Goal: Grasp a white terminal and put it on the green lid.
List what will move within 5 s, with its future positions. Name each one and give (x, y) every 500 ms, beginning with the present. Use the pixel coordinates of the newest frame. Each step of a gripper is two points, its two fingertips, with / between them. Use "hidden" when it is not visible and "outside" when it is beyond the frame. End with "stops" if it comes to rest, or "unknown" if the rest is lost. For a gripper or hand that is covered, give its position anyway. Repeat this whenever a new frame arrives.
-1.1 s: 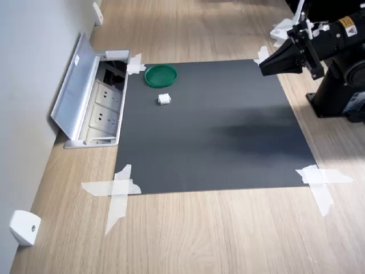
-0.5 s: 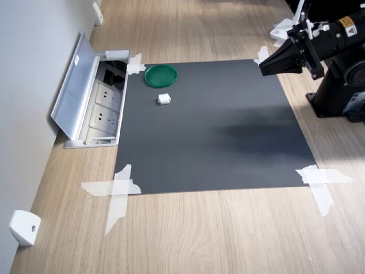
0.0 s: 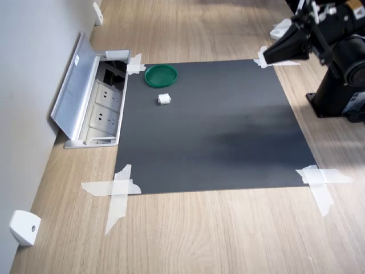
white terminal block: (164, 99) (164, 99) (164, 99) (164, 99) (164, 99) (164, 99) (164, 99) (164, 99) (164, 99) (157, 62) (156, 46)
black robot gripper: (266, 62)/(264, 55) (245, 16)/(242, 8) (197, 31)/(193, 28) (179, 49)/(172, 42) (172, 61)/(154, 43) (167, 87)/(151, 70) (167, 96)/(153, 80) (168, 105)/(156, 90) (166, 106)/(159, 96) (160, 68)/(154, 62) (159, 52)/(152, 45)

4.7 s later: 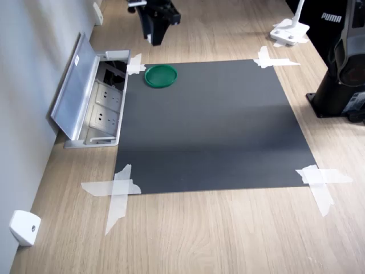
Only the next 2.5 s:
white terminal block: (153, 38) (158, 51) (162, 63) (165, 71) stops
black robot gripper: (156, 45)/(149, 38) (160, 57)/(154, 51) (165, 69)/(158, 64) (164, 63)/(155, 54) (159, 43)/(147, 27) outside

